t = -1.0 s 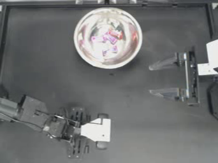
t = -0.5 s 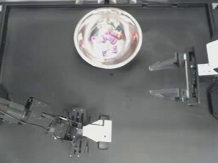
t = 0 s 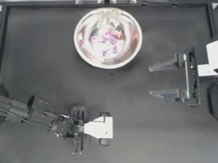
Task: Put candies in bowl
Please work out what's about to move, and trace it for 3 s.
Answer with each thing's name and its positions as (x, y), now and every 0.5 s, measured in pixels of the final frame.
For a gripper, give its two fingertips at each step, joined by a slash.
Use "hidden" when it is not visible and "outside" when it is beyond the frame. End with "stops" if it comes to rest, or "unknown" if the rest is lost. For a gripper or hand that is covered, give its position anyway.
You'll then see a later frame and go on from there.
wrapped candy: hidden hidden hidden (96, 77) (98, 47) hidden (107, 47)
left gripper: (93, 131)/(92, 136) (93, 131)/(92, 135) (92, 130)/(91, 134) (95, 77)/(95, 82) (96, 45)/(98, 49) (103, 31)/(104, 35) (104, 25)/(107, 38)
right gripper: (150, 69)/(150, 93) (150, 69)/(150, 93) (150, 69)/(150, 93) (150, 69)/(150, 93) (148, 70)/(148, 93) (145, 72)/(146, 95) (144, 72)/(145, 95)

